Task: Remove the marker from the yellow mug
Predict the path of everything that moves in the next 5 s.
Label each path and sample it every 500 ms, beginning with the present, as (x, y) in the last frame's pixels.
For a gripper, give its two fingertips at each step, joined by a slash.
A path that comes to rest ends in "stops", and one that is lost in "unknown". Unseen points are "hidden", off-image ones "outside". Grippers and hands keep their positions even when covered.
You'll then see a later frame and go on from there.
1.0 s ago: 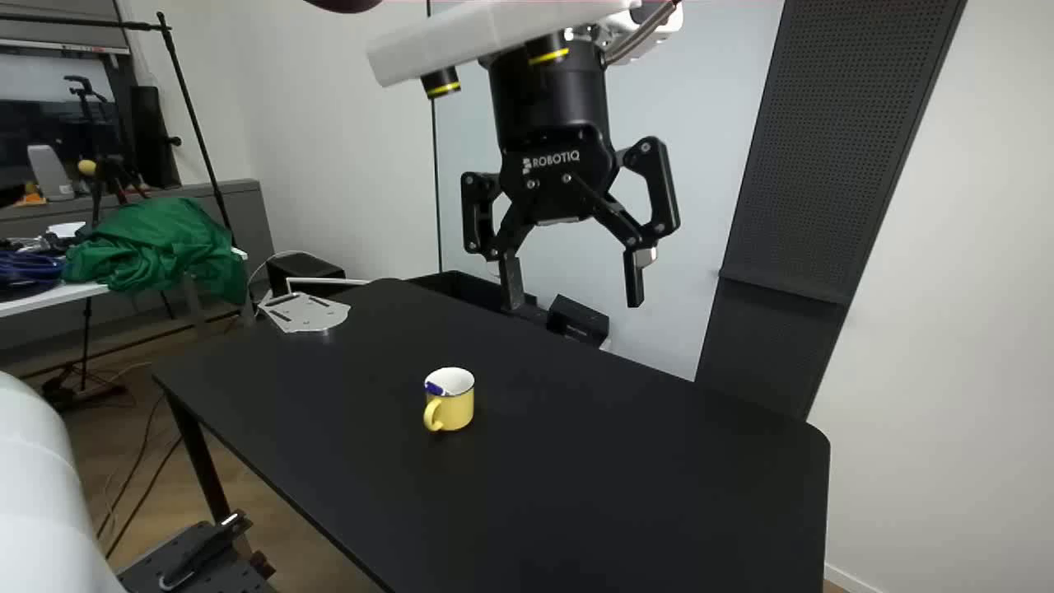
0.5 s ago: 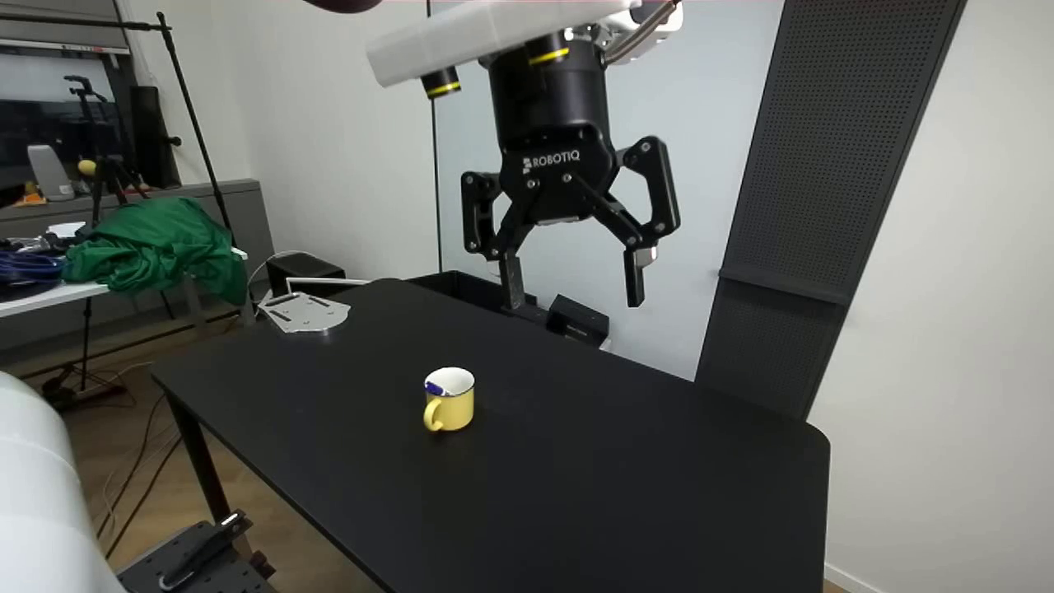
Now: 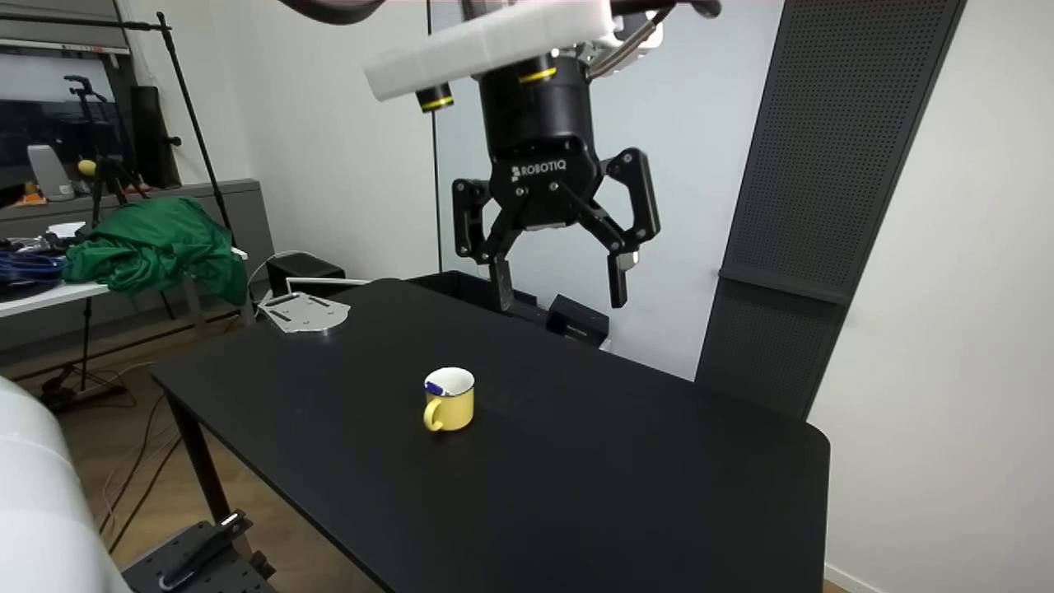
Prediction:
white marker with blue cap: (446, 400) (446, 400) (446, 400) (446, 400) (446, 400) (446, 400) (446, 400) (446, 400) (449, 399) (453, 387) (470, 352)
gripper: (618, 301)/(513, 305) (521, 284)/(455, 291) (444, 289)/(391, 293) (458, 284)/(407, 289) (466, 303)/(423, 303) (449, 342)/(408, 341) (443, 369)/(403, 366) (439, 386)/(406, 382) (438, 390)/(425, 388) (442, 381)/(434, 380) (459, 327)/(451, 325)

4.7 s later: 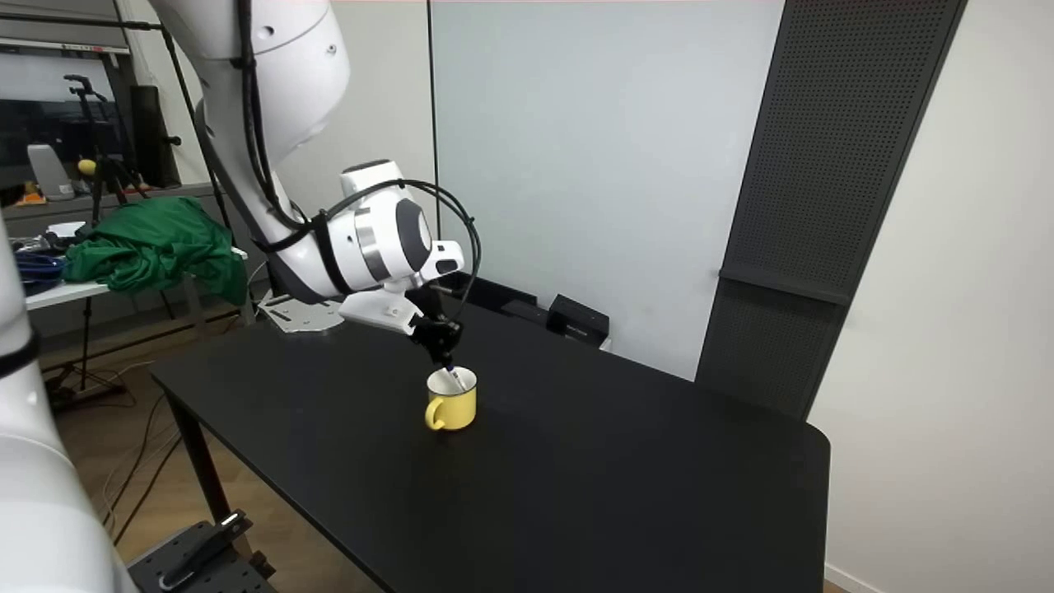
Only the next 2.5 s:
white marker with blue cap: (458, 377) (481, 329) (489, 354) (495, 384) (496, 414) (461, 445)
gripper: (447, 362)/(439, 360) (473, 305)/(465, 302) (503, 312)/(495, 309) (502, 356)/(494, 353) (496, 385)/(489, 382) (501, 396)/(480, 387)

